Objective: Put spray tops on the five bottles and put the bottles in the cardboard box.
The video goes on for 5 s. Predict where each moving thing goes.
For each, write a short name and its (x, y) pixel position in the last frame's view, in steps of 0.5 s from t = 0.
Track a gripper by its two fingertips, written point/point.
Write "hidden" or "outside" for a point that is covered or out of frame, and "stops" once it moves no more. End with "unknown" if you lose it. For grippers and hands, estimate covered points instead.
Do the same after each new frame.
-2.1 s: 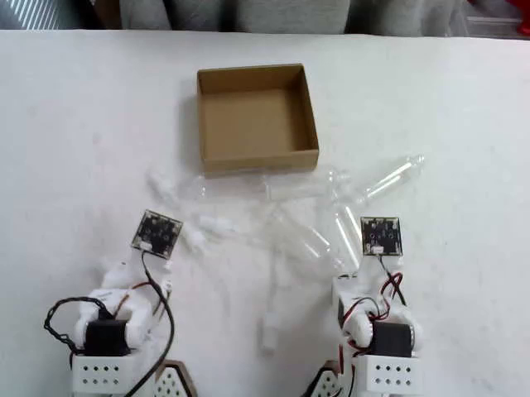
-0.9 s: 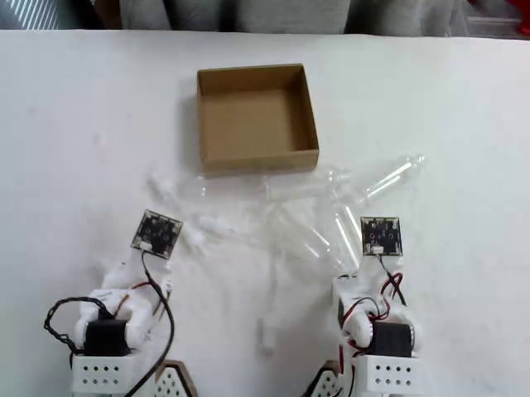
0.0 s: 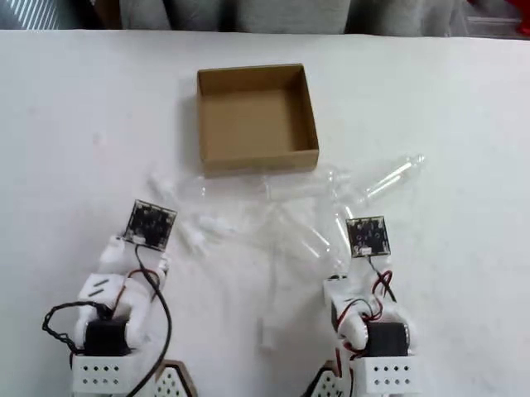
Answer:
cardboard box: (257, 119) (257, 119) (257, 119) (257, 119) (257, 119) (257, 119) (257, 124) (262, 131) stops
clear plastic bottle: (224, 188) (224, 188) (224, 188) (224, 188) (224, 188) (224, 188) (220, 193) (217, 197) stops
clear plastic bottle: (306, 184) (306, 184) (306, 184) (306, 184) (306, 184) (306, 184) (303, 194) (300, 205) stops
clear plastic bottle: (343, 235) (343, 235) (343, 235) (343, 235) (343, 235) (343, 235) (347, 242) (363, 252) (367, 255) stops
white spray top: (271, 314) (271, 314) (271, 314) (271, 314) (271, 314) (271, 314) (271, 318) (275, 330) stops
left gripper: (154, 237)/(161, 240) (136, 208)/(145, 209) (136, 154)/(159, 156) (163, 118)/(206, 124) (173, 115)/(211, 114) (182, 123)/(215, 122) (194, 126)/(210, 128) (202, 126)/(209, 128) (203, 127)/(209, 129) (202, 129)/(209, 129) (199, 132)/(215, 134)

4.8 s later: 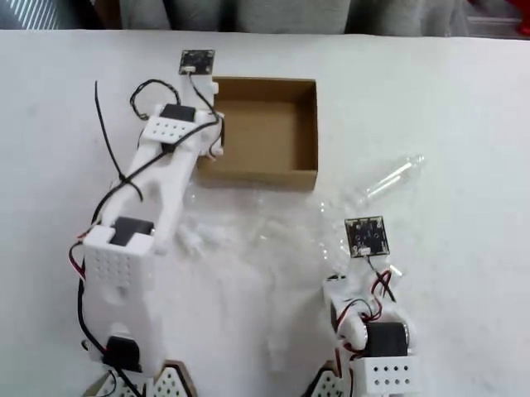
left gripper: (201, 129)/(209, 130) (195, 136)/(224, 141) (174, 128)/(208, 128) (127, 171)/(158, 172) (108, 197)/(139, 194) (102, 196)/(132, 191) (101, 196)/(131, 192) (102, 197)/(132, 193) (102, 194)/(132, 190) stops
right gripper: (351, 266)/(359, 265) (351, 266)/(359, 265) (351, 266)/(359, 265) (360, 252)/(369, 252) (383, 246)/(391, 246) (375, 237)/(383, 237) (335, 237)/(343, 233) (289, 263)/(298, 255) (276, 283)/(289, 271) (266, 300)/(281, 285) (280, 288)/(289, 279)

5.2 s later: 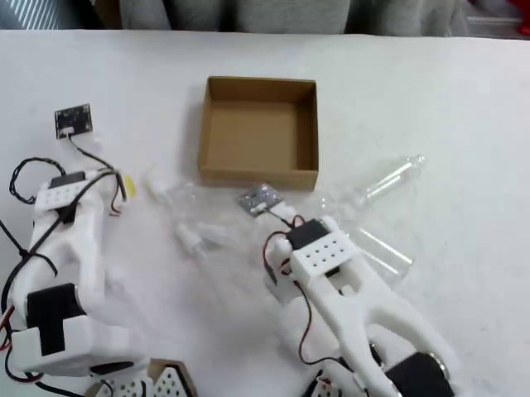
white spray top: (200, 255) (200, 255) (200, 255) (200, 255) (198, 256) (187, 261) stops
right gripper: (287, 279)/(295, 272) (279, 295)/(286, 288) (269, 305)/(274, 296) (265, 322)/(272, 308) (275, 329)/(287, 308) (300, 314)/(313, 304) (333, 294)/(347, 269) (326, 307)/(338, 281) (318, 320)/(328, 293) (305, 322)/(311, 295) (287, 317)/(288, 290)

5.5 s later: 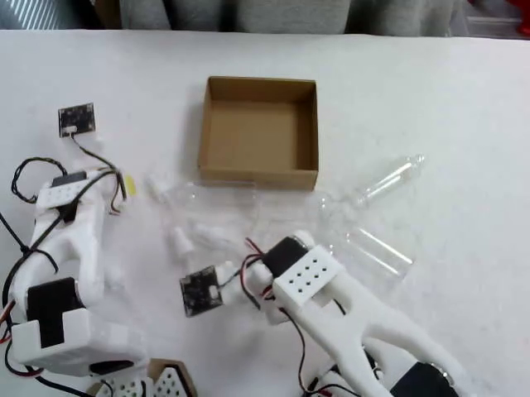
left gripper: (103, 191)/(133, 186) (136, 194)/(163, 198) (169, 196)/(194, 210) (203, 211)/(223, 234) (243, 272)/(247, 303) (260, 291)/(259, 324) (263, 282)/(263, 315) (265, 275)/(267, 308) stops
right gripper: (270, 312)/(266, 285) (331, 310)/(336, 299) (392, 309)/(406, 312) (440, 307)/(461, 322) (434, 306)/(456, 321) (431, 305)/(453, 320) stops

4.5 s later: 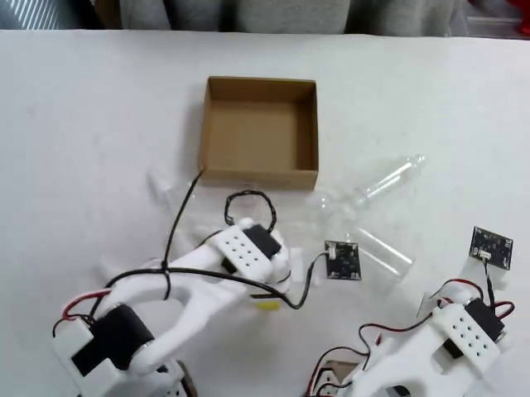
left gripper: (267, 276)/(269, 307) (266, 279)/(267, 309) (270, 296)/(272, 306) (266, 294)/(267, 302) (227, 253)/(234, 260) (204, 237)/(211, 242) (181, 221)/(189, 224) (163, 208)/(171, 210) stops
right gripper: (428, 304)/(450, 318) (428, 304)/(450, 318) (428, 304)/(450, 318) (428, 304)/(450, 318) (426, 299)/(448, 314) (418, 254)/(444, 269) (410, 208)/(439, 224) (404, 173)/(436, 190) (408, 177)/(437, 193) (407, 166)/(437, 188) (395, 157)/(424, 184)

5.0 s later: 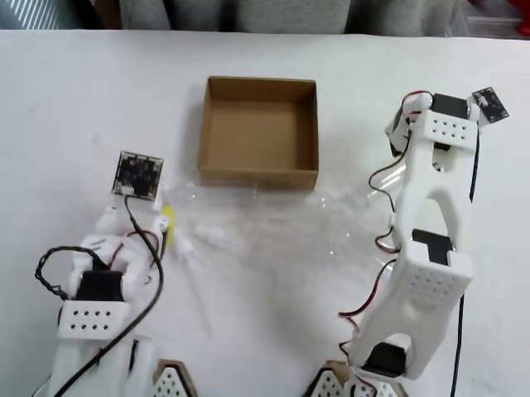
clear plastic bottle: (386, 180) (386, 180) (386, 180) (386, 180) (386, 180) (386, 180) (386, 180) (386, 180) (391, 176) (413, 170) (421, 161)
right gripper: (395, 157)/(424, 184) (402, 154)/(431, 179) (395, 157)/(422, 179) (393, 156)/(420, 179) (389, 161)/(416, 183) (386, 162)/(414, 184) (382, 162)/(409, 184) (378, 163)/(404, 184) (383, 160)/(403, 179) (404, 152)/(424, 172) (406, 143)/(428, 163)

